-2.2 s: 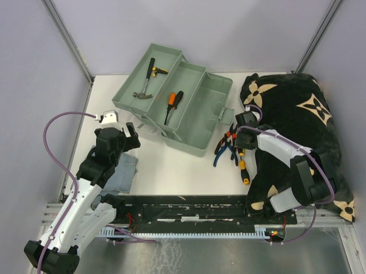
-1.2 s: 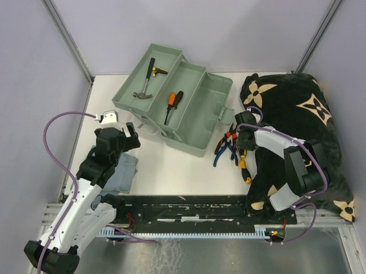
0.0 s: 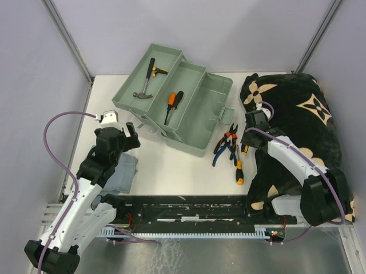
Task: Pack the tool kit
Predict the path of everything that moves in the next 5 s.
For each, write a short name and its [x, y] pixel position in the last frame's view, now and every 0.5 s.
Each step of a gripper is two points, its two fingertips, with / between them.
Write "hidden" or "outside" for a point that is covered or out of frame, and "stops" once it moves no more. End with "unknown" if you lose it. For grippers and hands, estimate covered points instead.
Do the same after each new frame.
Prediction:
slim black and yellow screwdriver: [248, 139] [219, 126] [191, 114] [182, 109] [179, 109] [177, 112] stops
robot's right gripper: [244, 140]/[248, 142] [225, 128]/[228, 130] [185, 113]/[189, 114] [178, 107]/[182, 109] [177, 105]/[185, 109] [186, 105]/[196, 108] [233, 136]/[255, 136] [233, 169]/[250, 167] [232, 177]/[244, 178] [235, 171]/[242, 172] [236, 172]/[244, 174]

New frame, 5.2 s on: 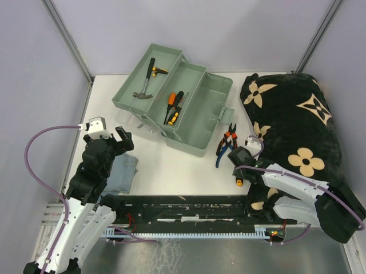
thick yellow and black screwdriver: [239, 171] [242, 173] [246, 170] [241, 165] [226, 150] [207, 132] [190, 111] [183, 100] [184, 101] stops
robot's right gripper: [237, 171]/[243, 173] [240, 173]/[246, 175] [245, 171]/[250, 173] [238, 164]/[243, 166] [223, 148]/[228, 150] [205, 131]/[210, 133] [188, 108]/[193, 111] [182, 97]/[187, 100] [179, 94]/[189, 99] [188, 101]/[199, 105] [209, 128]/[221, 131]

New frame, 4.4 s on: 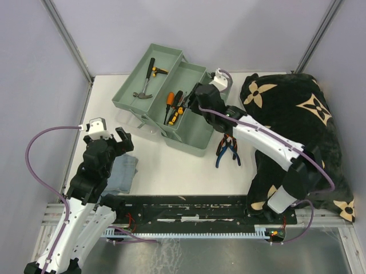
blue-handled pliers: [228, 151] [228, 151] [228, 151] [228, 151] [227, 151] [225, 151] [227, 154] [236, 154] [234, 148] [219, 139] [204, 125]
robot's right gripper: [187, 98]/[198, 103] [206, 126]/[218, 129] [225, 151]/[238, 154] [229, 156]/[245, 158] [230, 157]/[240, 158] [233, 160]/[235, 161] [235, 164]/[237, 164] [246, 164]/[249, 165] [239, 161]/[241, 161] [225, 146]/[228, 146] [213, 127]/[216, 126]

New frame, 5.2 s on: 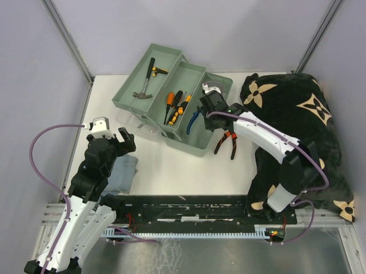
blue-handled pliers: [198, 119] [193, 121] [191, 124] stops
robot's left gripper: [112, 139]/[132, 135] [112, 139]/[131, 134] [112, 139]/[131, 134] [112, 139]/[131, 134] [112, 139]/[131, 134] [112, 139]/[131, 135] [113, 146]/[132, 140] [118, 147]/[136, 142] stops
robot's right gripper: [209, 124]/[211, 124] [204, 127]/[206, 127] [196, 128]/[199, 128] [193, 121]/[201, 122] [210, 132]/[220, 133] [227, 155]/[241, 159] [227, 152]/[245, 157] [228, 158]/[241, 160] [229, 152]/[239, 155] [232, 147]/[237, 149] [234, 153]/[237, 154]

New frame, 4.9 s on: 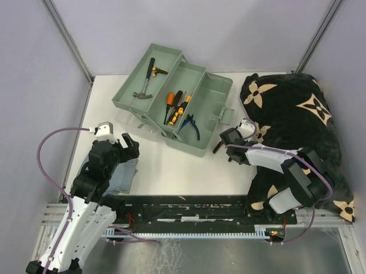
orange and black pliers: [227, 142] [231, 151] [234, 152] [235, 151] [241, 153] [232, 146] [213, 125] [198, 116] [196, 118] [196, 120] [197, 122]
robot's right gripper: [233, 150]/[236, 151] [236, 158]/[239, 159] [239, 159]/[241, 160] [241, 158]/[244, 159] [247, 161]/[250, 162] [240, 153]/[243, 154] [221, 129]/[224, 129] [206, 117]/[209, 116] [203, 120]/[206, 120] [200, 121]/[206, 121] [205, 115]/[217, 116]

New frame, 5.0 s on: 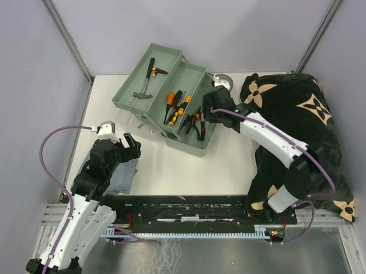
slim black and yellow screwdriver: [177, 112] [177, 112] [180, 114] [183, 116] [184, 117] stops
thick yellow and black screwdriver: [185, 103] [185, 103] [189, 104] [191, 106] [193, 107] stops
blue-handled pliers: [189, 126] [189, 126] [194, 127] [197, 128] [198, 129] stops
orange and black pliers: [197, 122] [197, 122] [200, 123] [203, 124] stops
green cantilever toolbox: [175, 101] [175, 101] [177, 103] [178, 105] stops
robot's left gripper: [121, 147]/[139, 143] [121, 147]/[139, 143] [118, 146]/[135, 142] [101, 137]/[121, 130] [98, 121]/[119, 112] [83, 122]/[102, 109] [96, 137]/[110, 124] [106, 133]/[112, 119] [125, 130]/[130, 118] [127, 131]/[132, 122] [126, 126]/[128, 124]
robot's right gripper: [204, 115]/[215, 116] [205, 136]/[218, 138] [214, 140]/[215, 140] [220, 141]/[221, 141] [222, 140]/[222, 141] [220, 144]/[228, 145] [216, 148]/[229, 149] [214, 149]/[229, 150] stops

